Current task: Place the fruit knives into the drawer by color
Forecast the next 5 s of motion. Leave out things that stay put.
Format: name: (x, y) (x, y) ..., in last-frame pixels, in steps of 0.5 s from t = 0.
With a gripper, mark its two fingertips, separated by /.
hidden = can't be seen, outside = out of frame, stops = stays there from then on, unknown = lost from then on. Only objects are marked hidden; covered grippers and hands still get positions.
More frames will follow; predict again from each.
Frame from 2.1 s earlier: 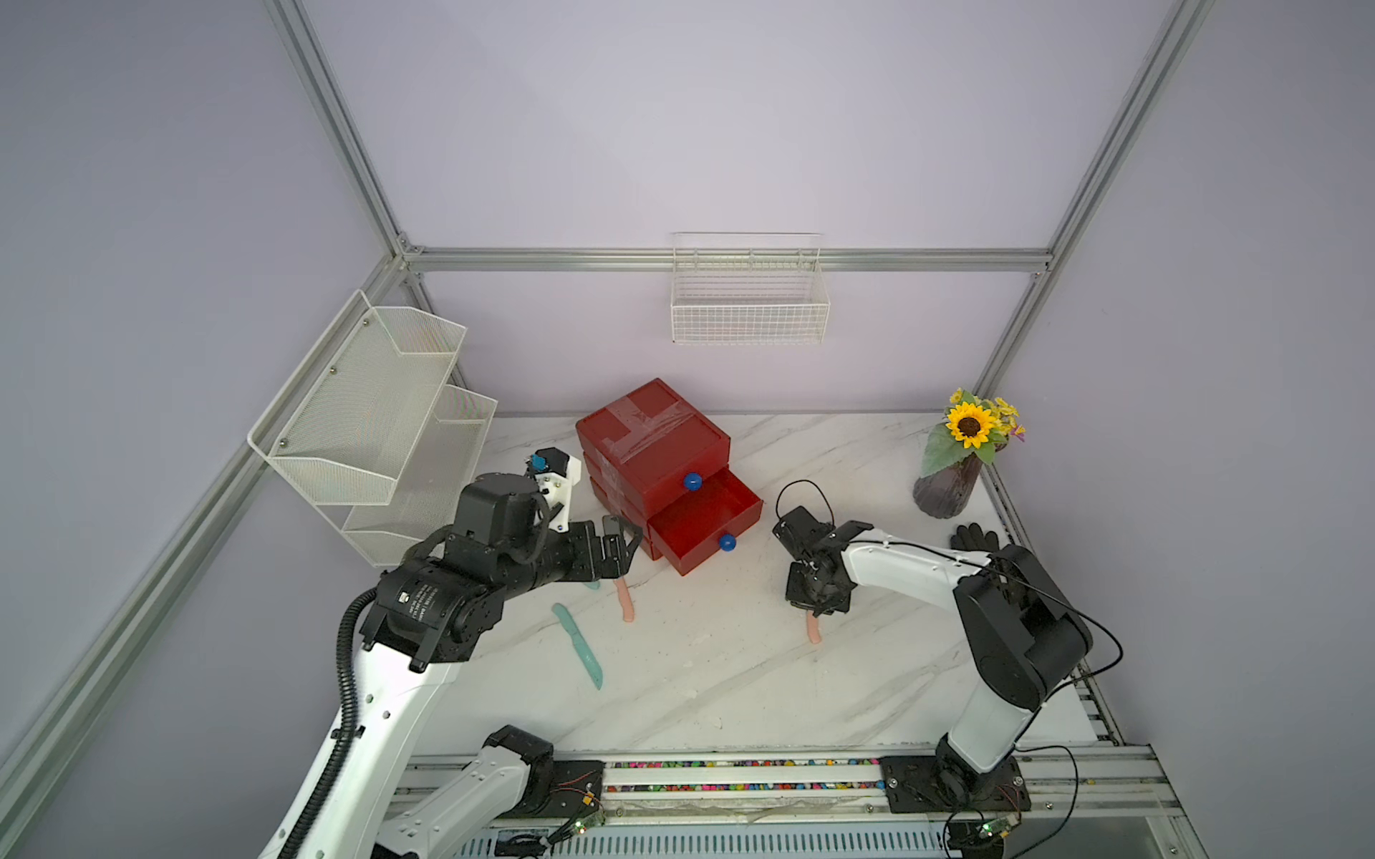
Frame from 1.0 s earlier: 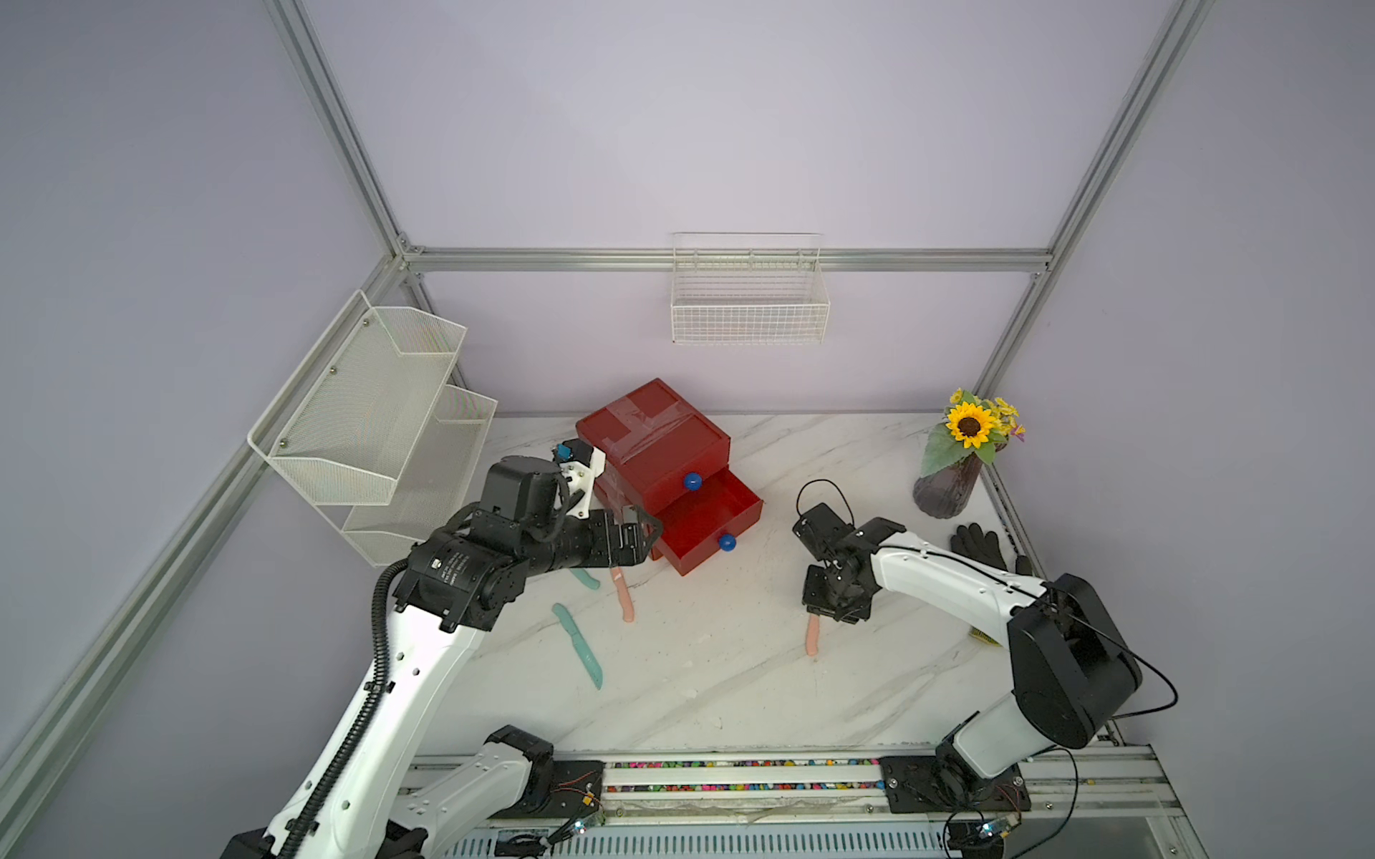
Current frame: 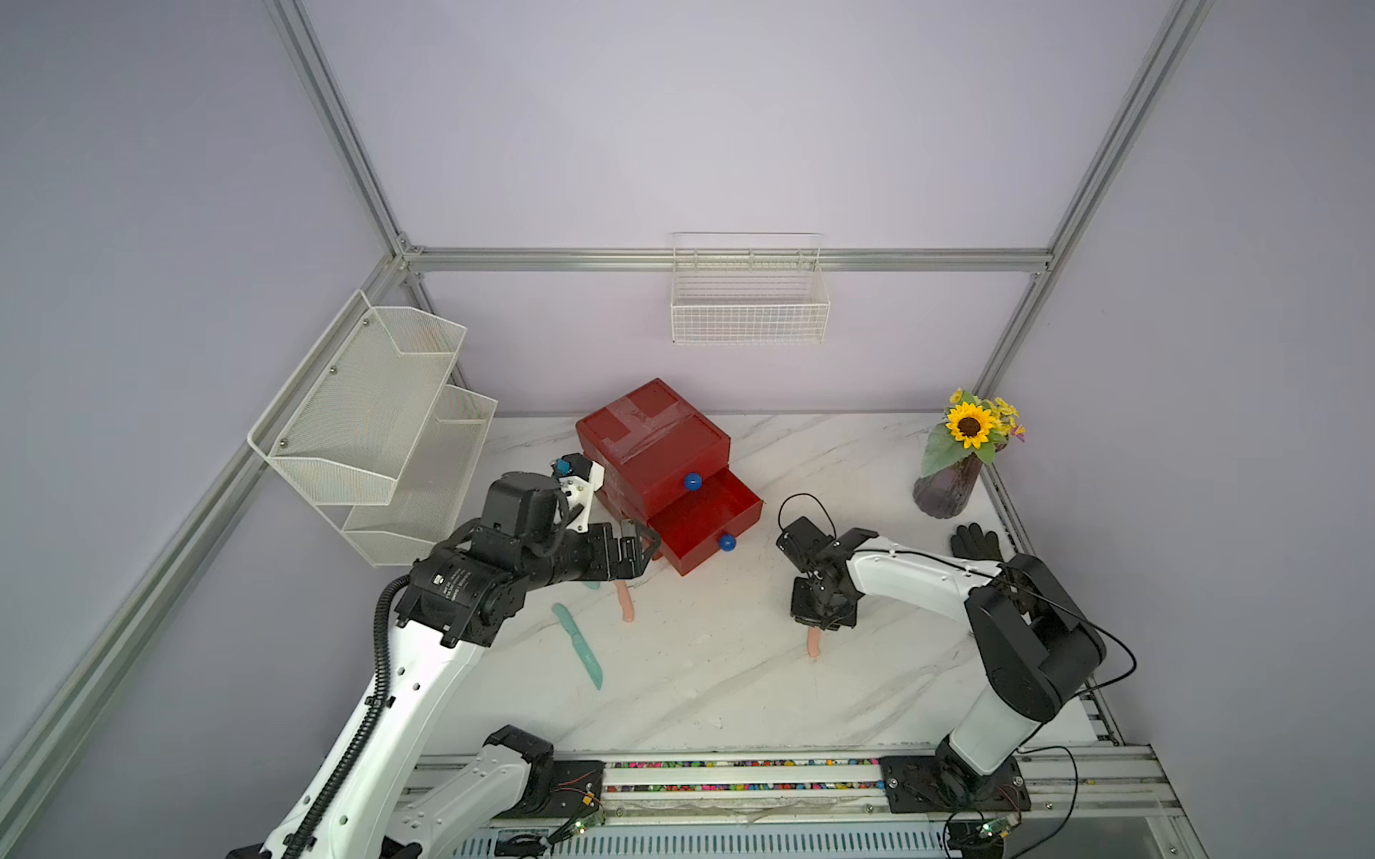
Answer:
pink fruit knife: (816, 614) (825, 616) (831, 603) (819, 587) (798, 592) (782, 579) (751, 548) (713, 505) hidden (715, 524) (715, 524)
robot's left gripper: (605, 541)/(659, 539) (654, 545)/(705, 547) (722, 560)/(769, 566) (750, 540)/(800, 545) (767, 529)/(816, 532) (812, 529)/(814, 529) (775, 488)/(778, 489) (743, 460)/(745, 462) (718, 443)/(763, 479) (624, 456)/(691, 475) (568, 585)/(618, 568)
robot's right gripper: (811, 622)/(818, 624) (825, 636)/(833, 638) (829, 605)/(837, 607) (814, 595)/(822, 596) (792, 598)/(800, 599) (779, 582)/(786, 583) (811, 557)/(849, 572) (804, 572)/(846, 591) (791, 570)/(834, 586) (746, 581)/(790, 592) (700, 572)/(742, 575)

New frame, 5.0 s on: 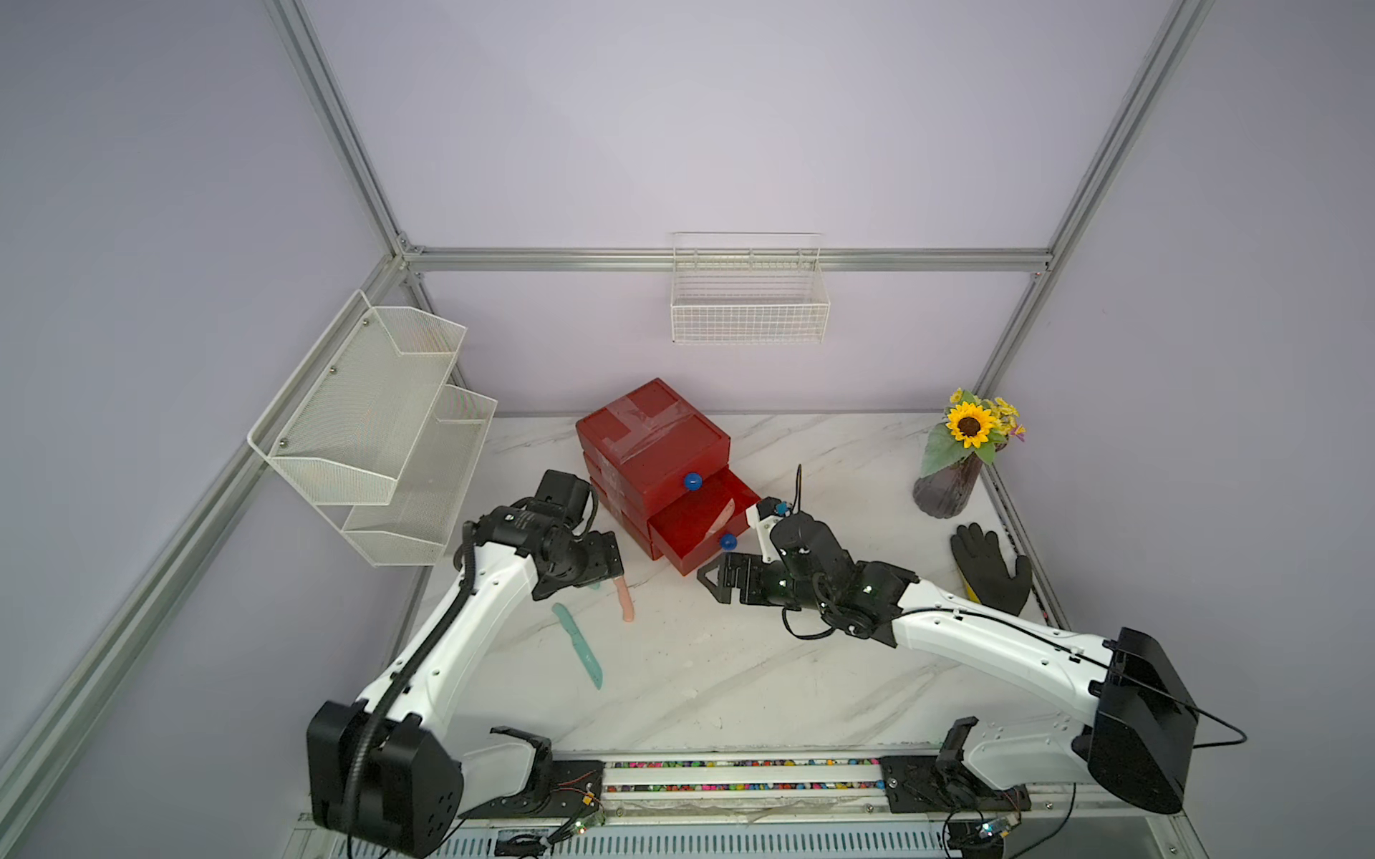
pink fruit knife: (619, 584) (619, 584) (619, 584) (617, 584) (615, 584) (622, 599) (636, 622) (656, 636) (661, 639) (666, 650) (674, 659)
robot's left gripper: (563, 582)/(616, 565) (606, 591)/(635, 580) (606, 603)/(636, 593) (605, 602)/(630, 597) (612, 597)/(620, 595) (612, 600)/(620, 599) (630, 641)/(639, 640) (653, 646)/(661, 646) (658, 653)/(667, 653) (663, 663)/(671, 663) (660, 671)/(674, 672)
robot's right gripper: (700, 572)/(743, 576) (728, 549)/(766, 555) (743, 545)/(781, 551) (753, 545)/(790, 552) (761, 544)/(798, 551) (760, 550)/(797, 557) (742, 585)/(775, 596) (688, 622)/(721, 635) (658, 617)/(690, 631) (653, 612)/(679, 623) (656, 600)/(658, 601)

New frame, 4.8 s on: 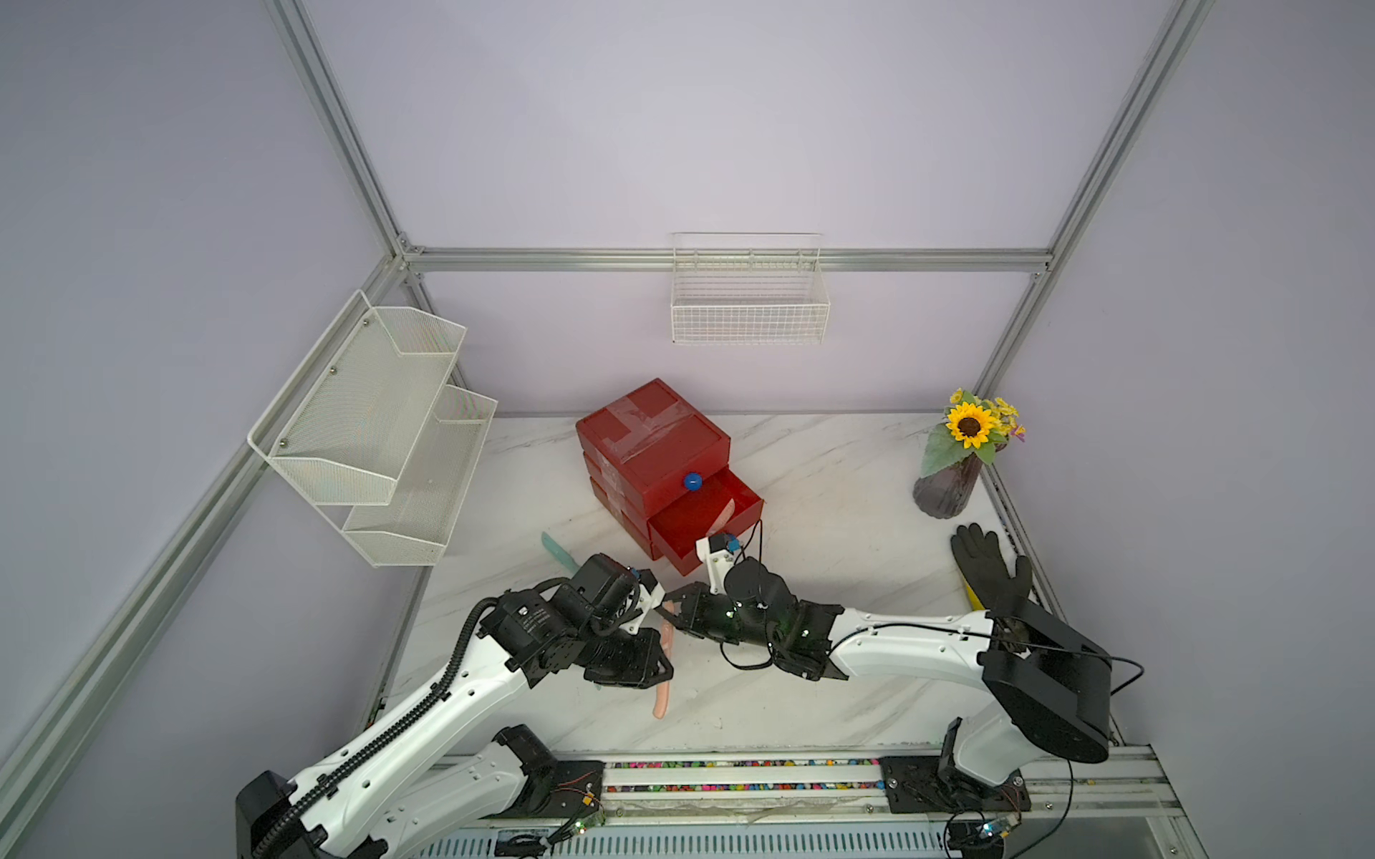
pink fruit knife: (666, 661) (692, 632) (726, 545) (733, 508) (728, 509) (748, 540) (778, 580) (778, 580) (779, 581) (782, 584) (785, 591)
robot's left gripper: (662, 674)/(671, 674) (645, 642)/(699, 647) (620, 603)/(677, 604) (603, 592)/(661, 589) (596, 598)/(654, 594) (586, 590)/(645, 582) (597, 573)/(653, 561) (612, 582)/(665, 570) stops
robot's right gripper: (655, 603)/(657, 604) (688, 579)/(690, 580) (754, 468)/(756, 470) (737, 466)/(739, 469) (726, 461)/(727, 463) (721, 452)/(731, 475) (752, 467)/(774, 488) (758, 552)/(793, 560) (767, 564)/(790, 567) (776, 566)/(787, 567) (778, 582)/(794, 584)

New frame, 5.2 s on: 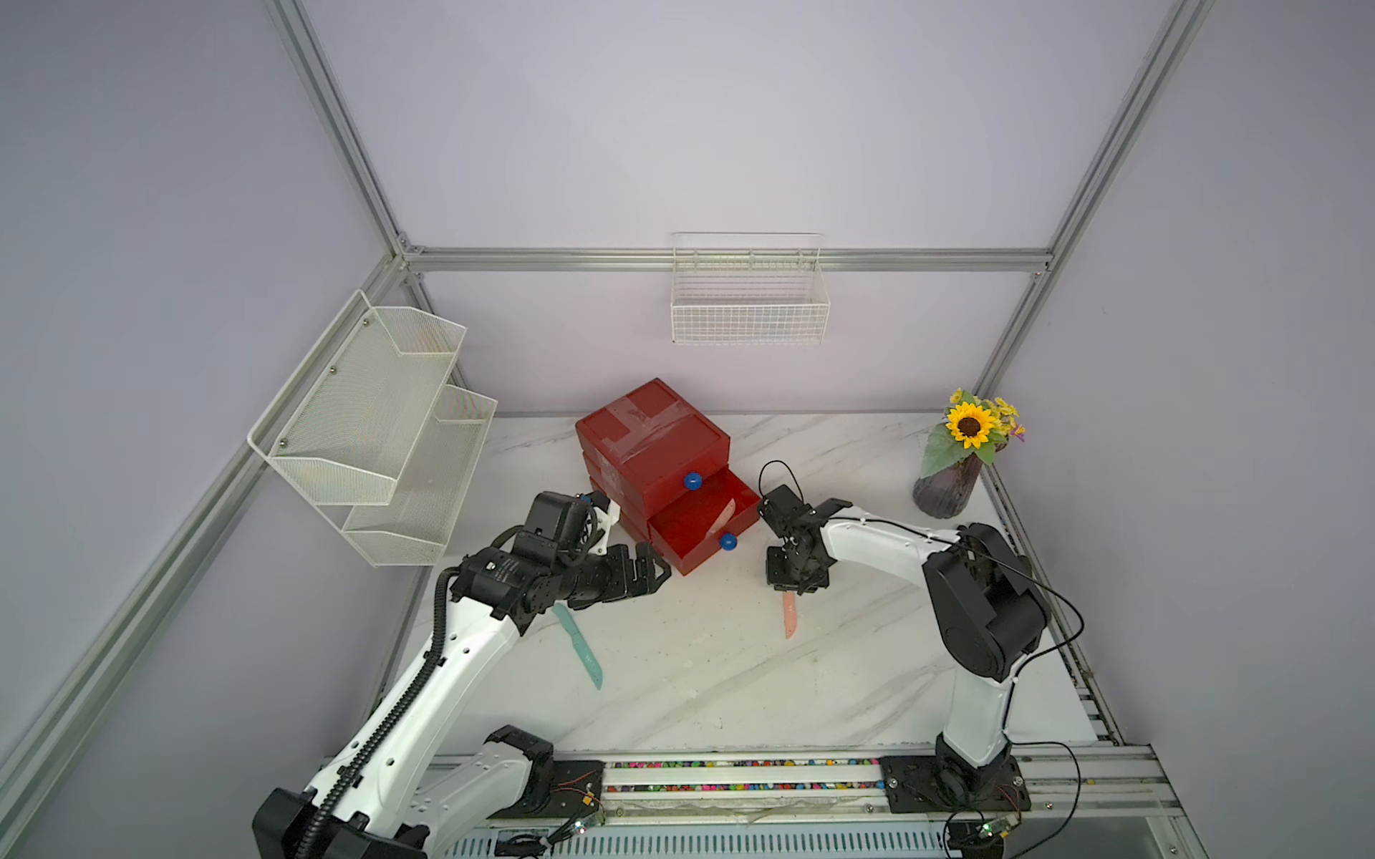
pink fruit knife: (786, 593) (784, 595) (794, 598) (791, 603) (791, 603) (791, 603) (790, 603) (790, 605) (793, 608) (776, 584) (720, 507)
robot's right gripper: (779, 586)/(793, 588) (780, 588)/(788, 589) (795, 580)/(801, 582) (795, 582)/(803, 584) (779, 579)/(797, 580) (773, 582)/(790, 581) (777, 589)/(792, 587) (782, 589)/(790, 588) (790, 587)/(799, 587) (783, 594)/(791, 598) (725, 486)/(731, 491)

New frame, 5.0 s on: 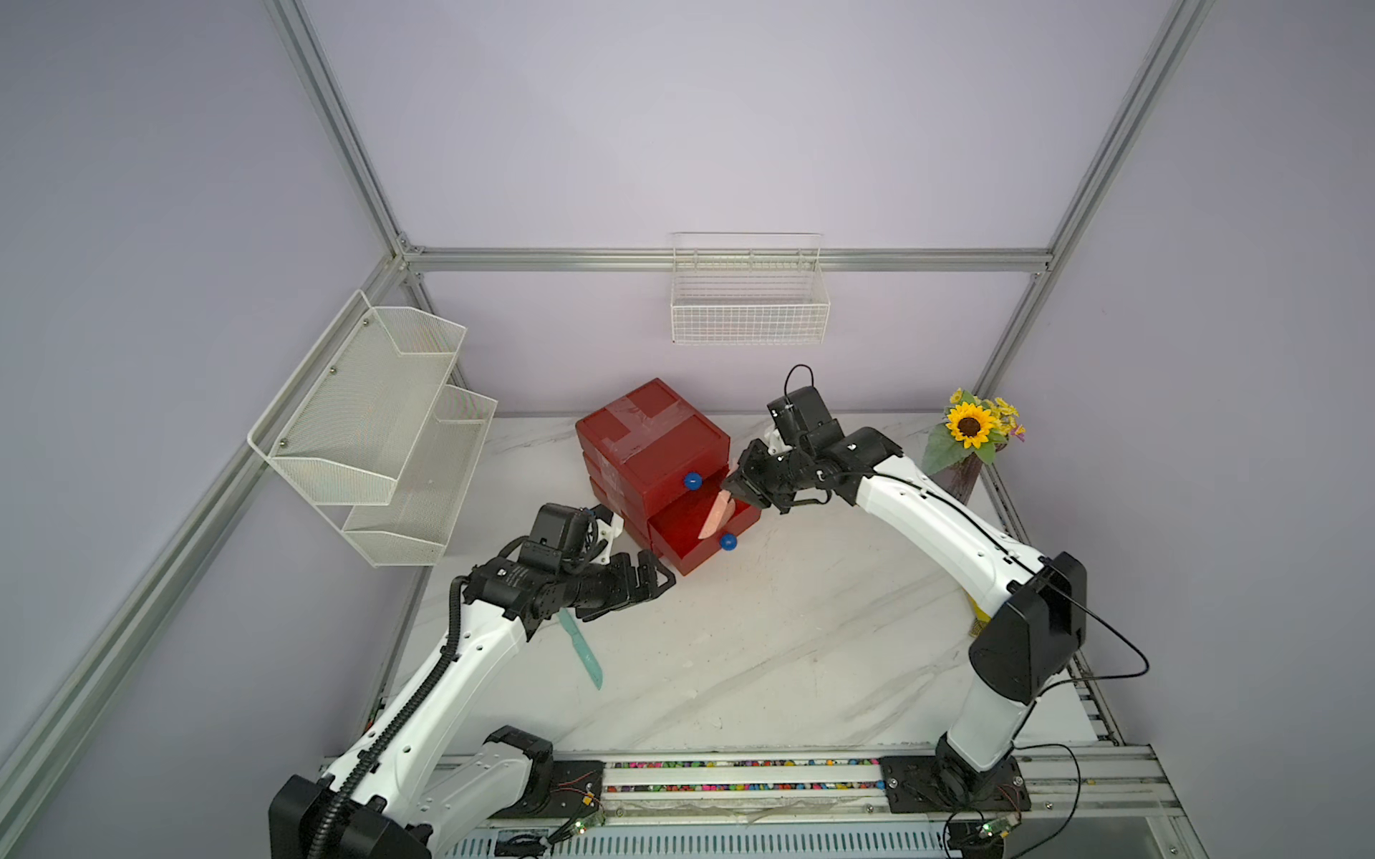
teal fruit knife: (578, 644) (578, 644) (578, 644) (578, 644) (578, 644) (578, 644) (577, 645) (574, 646) (583, 643) (600, 624) (619, 595)
robot's left gripper: (628, 596)/(674, 579) (627, 589)/(673, 573) (606, 574)/(653, 550) (561, 620)/(606, 578) (562, 651)/(591, 620) (562, 645)/(590, 625) (563, 644)/(578, 633) (566, 640)/(572, 636) (575, 639)/(581, 635) (595, 616)/(601, 612) (614, 578)/(621, 574)
robot's right gripper: (725, 486)/(731, 491) (719, 484)/(726, 491) (715, 463)/(734, 480) (707, 471)/(741, 497) (703, 478)/(735, 501) (726, 466)/(755, 489) (735, 473)/(764, 497) (740, 479)/(769, 503) (727, 515)/(753, 530) (677, 568)/(704, 569) (636, 591)/(664, 583)

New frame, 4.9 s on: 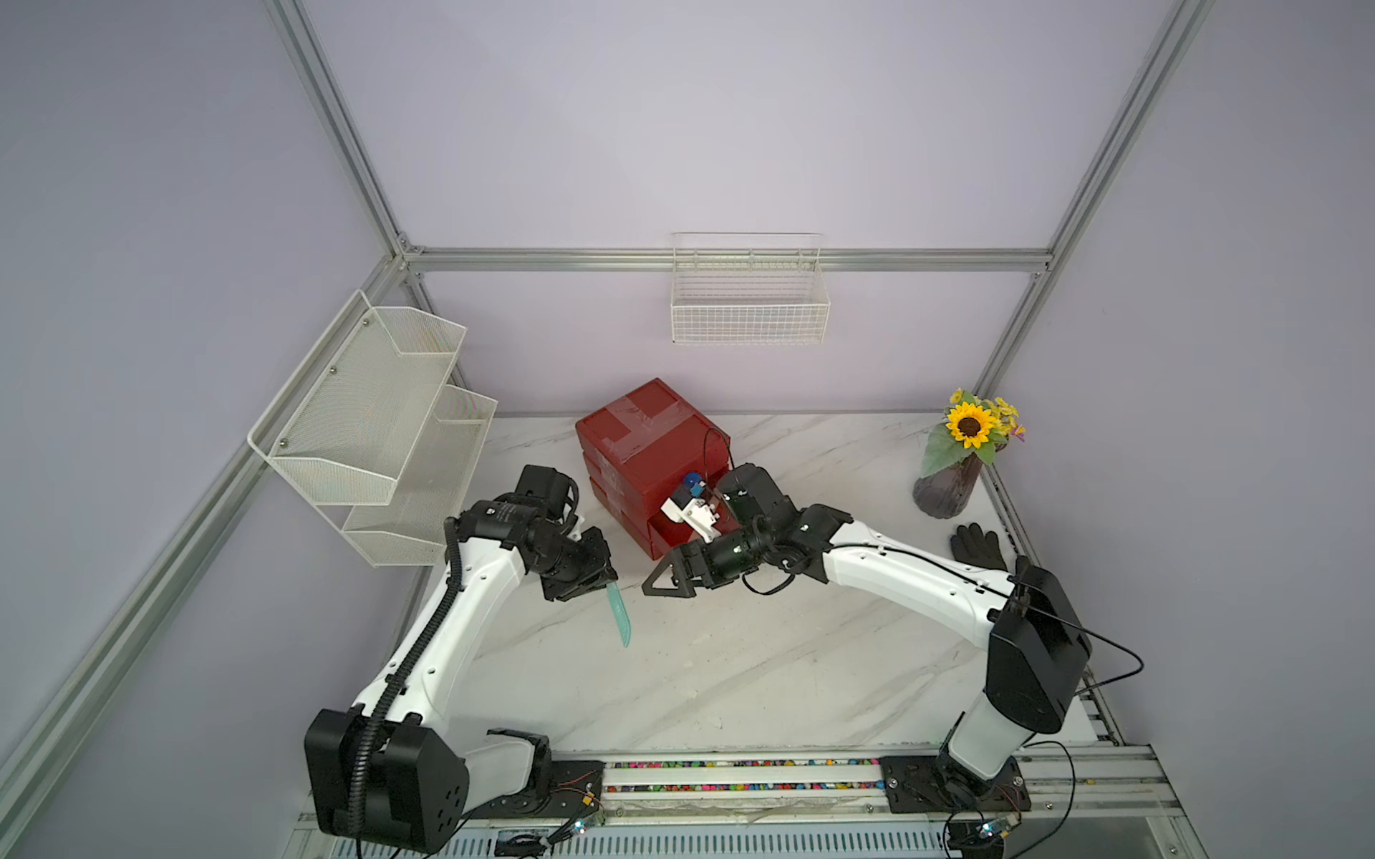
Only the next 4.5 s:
teal fruit knife: (614, 599) (636, 580) (642, 578) (669, 557) (714, 522) (715, 511) (736, 514) (785, 561) (778, 569) (772, 565)
robot's left gripper: (609, 581)/(616, 577) (628, 562)/(635, 558) (629, 557)/(638, 552) (609, 536)/(660, 510) (608, 545)/(658, 519) (605, 547)/(655, 521) (602, 546)/(652, 520) (609, 524)/(658, 497) (631, 457)/(670, 434) (663, 445)/(666, 444)
robot's right gripper: (644, 590)/(672, 583) (624, 594)/(648, 587) (631, 582)/(633, 582) (671, 551)/(673, 552) (710, 535)/(712, 538) (711, 515)/(711, 518) (729, 510)/(730, 513) (781, 577)/(783, 580) (764, 564)/(779, 582) (776, 529)/(777, 530)

